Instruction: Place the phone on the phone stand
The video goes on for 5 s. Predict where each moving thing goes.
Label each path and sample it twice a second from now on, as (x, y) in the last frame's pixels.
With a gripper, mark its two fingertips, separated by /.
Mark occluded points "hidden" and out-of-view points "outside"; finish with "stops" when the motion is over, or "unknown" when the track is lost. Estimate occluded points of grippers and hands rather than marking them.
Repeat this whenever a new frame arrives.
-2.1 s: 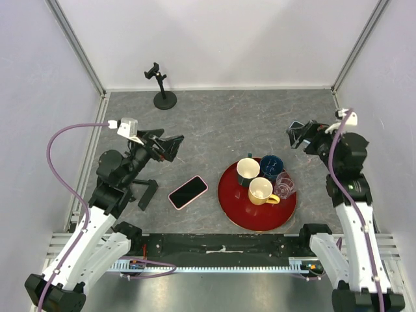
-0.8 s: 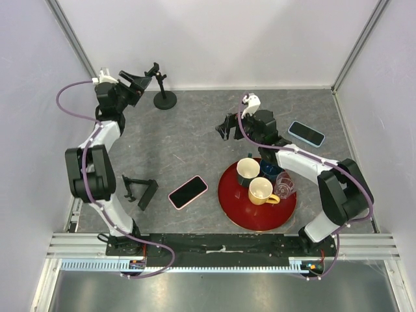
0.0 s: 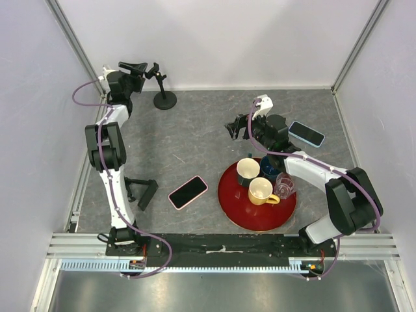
black round-base phone stand: (162, 90) (162, 90) (171, 103) (181, 115) (185, 119) stops
robot's left gripper: (145, 78)/(147, 65) (148, 74)/(149, 69) (158, 88)/(159, 82) (171, 110)/(170, 106) (158, 111)/(161, 102) (170, 105)/(170, 105) (179, 113)/(179, 113) (176, 116)/(180, 115) (166, 103)/(166, 103) (181, 111)/(181, 111) (186, 116)/(189, 115)

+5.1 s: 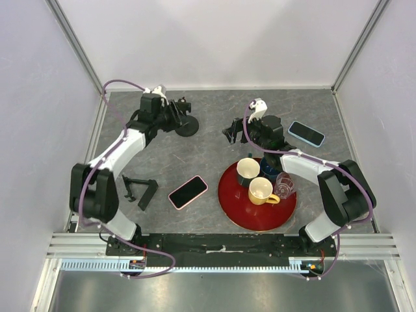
pink-cased phone: (188, 192) (188, 192) (188, 192) (187, 192) (187, 192) (187, 192) (187, 192) (186, 190) (187, 176) (191, 164) (194, 159)
robot's left gripper: (182, 123)/(188, 121) (178, 159)/(195, 165) (184, 186)/(197, 199) (183, 178)/(196, 192) (185, 180)/(197, 194) (186, 183)/(197, 196) (188, 186)/(196, 196) (187, 182)/(195, 195) (184, 163)/(194, 175) (182, 153)/(194, 165) (180, 150)/(193, 162)
robot's right gripper: (224, 131)/(241, 124) (224, 131)/(241, 125) (228, 134)/(245, 127) (231, 131)/(248, 124) (231, 131)/(248, 124) (231, 131)/(248, 124) (230, 132)/(248, 126) (232, 133)/(250, 127) (234, 129)/(251, 127) (207, 143)/(218, 135) (192, 154)/(199, 143)

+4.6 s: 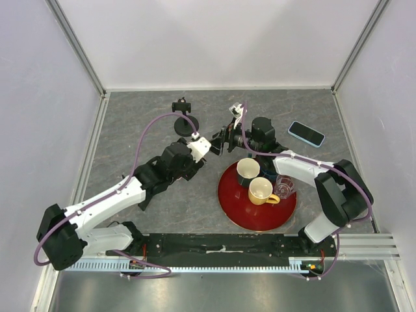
pink-cased phone: (192, 161) (195, 158) (201, 152) (214, 140) (218, 135) (217, 136) (217, 138) (212, 145) (209, 149) (210, 154) (212, 164)
robot's left gripper: (182, 152)/(194, 164) (180, 150)/(193, 161) (181, 150)/(193, 161) (172, 136)/(192, 149) (184, 134)/(196, 143) (197, 141)/(201, 152) (196, 139)/(202, 150) (203, 147)/(204, 155) (204, 154)/(204, 155) (213, 164)/(213, 166) (209, 174)/(210, 176)
robot's right gripper: (203, 146)/(212, 137) (190, 156)/(196, 146) (191, 154)/(191, 153) (225, 137)/(226, 136) (229, 132)/(229, 131) (222, 141)/(223, 140) (229, 138)/(229, 136) (220, 145)/(221, 144) (217, 147)/(223, 134) (219, 158)/(227, 140) (217, 172)/(217, 158)

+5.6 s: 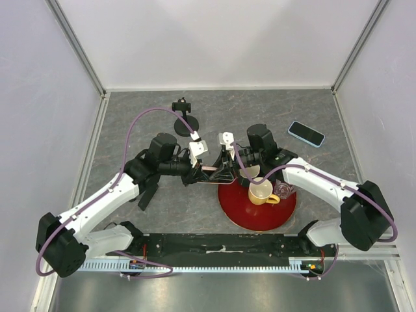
pink-cased phone: (215, 175) (215, 168) (216, 161) (219, 150) (223, 143) (222, 142) (218, 148) (215, 150) (217, 155) (218, 161) (219, 171)
robot's left gripper: (208, 175)/(209, 176) (207, 173)/(207, 175) (193, 148)/(204, 163) (190, 140)/(202, 152) (209, 150)/(212, 162) (213, 152)/(213, 162) (215, 157)/(215, 161) (215, 161)/(215, 161) (214, 164)/(214, 165) (215, 171)/(215, 172) (215, 179)/(215, 180)
robot's right gripper: (210, 176)/(210, 171) (214, 174)/(214, 169) (212, 167)/(212, 166) (224, 141)/(225, 141) (230, 136)/(230, 136) (222, 140)/(223, 140) (219, 146)/(219, 145) (216, 149)/(217, 147) (217, 140)/(230, 128) (218, 156)/(223, 141) (221, 166)/(221, 159)

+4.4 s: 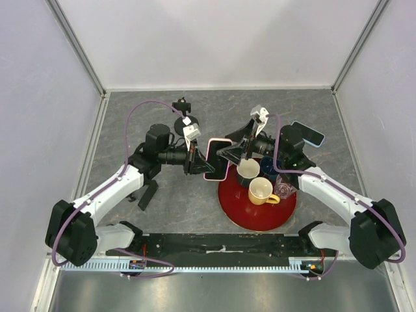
pink-cased phone: (218, 159) (219, 169) (219, 170) (220, 159) (223, 150) (226, 148) (225, 149) (224, 149) (218, 153) (209, 161) (202, 166)
black round-base phone stand: (185, 119) (185, 119) (185, 119) (185, 119) (185, 119) (185, 119) (185, 119) (187, 124) (192, 146) (200, 166) (204, 172)
robot's left gripper: (214, 168)/(214, 169) (215, 177)/(215, 178) (214, 183)/(214, 184) (206, 165)/(211, 174) (156, 120)/(170, 120) (164, 109)/(174, 111) (170, 107)/(176, 109) (174, 108)/(174, 108) (179, 131)/(179, 131) (189, 150)/(189, 150) (195, 156)/(195, 156)
robot's right gripper: (218, 151)/(225, 137) (220, 165)/(220, 156) (222, 171)/(221, 167) (218, 161)/(218, 159) (231, 144)/(232, 143) (232, 141)/(233, 139) (231, 142)/(232, 141) (230, 143)/(232, 141) (219, 146)/(221, 144) (211, 160)/(212, 158) (203, 160)/(203, 157)

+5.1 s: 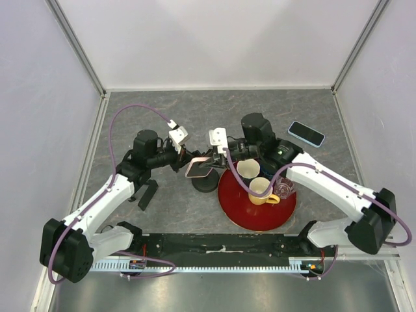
pink-cased phone: (200, 167) (192, 173) (190, 167) (195, 166) (194, 164) (186, 164) (183, 159) (185, 150) (188, 146) (193, 146) (194, 146)
black round-base phone stand: (204, 174) (205, 174) (204, 175) (203, 172) (198, 169) (189, 167) (188, 164) (192, 157) (194, 155) stops
robot's left gripper: (195, 157)/(195, 157) (195, 158)/(195, 158) (196, 160)/(196, 160) (192, 154)/(192, 154) (185, 150)/(185, 150) (174, 152)/(174, 152) (163, 159)/(163, 159) (140, 165)/(157, 162) (144, 164)/(162, 160) (161, 146)/(179, 144) (176, 142)/(199, 143)
robot's right gripper: (200, 164)/(199, 161) (191, 168)/(190, 166) (188, 164)/(187, 161) (196, 159)/(196, 156) (199, 150)/(201, 149) (186, 150)/(189, 149) (175, 155)/(177, 153) (177, 148)/(179, 146) (190, 144)/(200, 135) (201, 146)/(217, 132) (227, 157)/(248, 147)

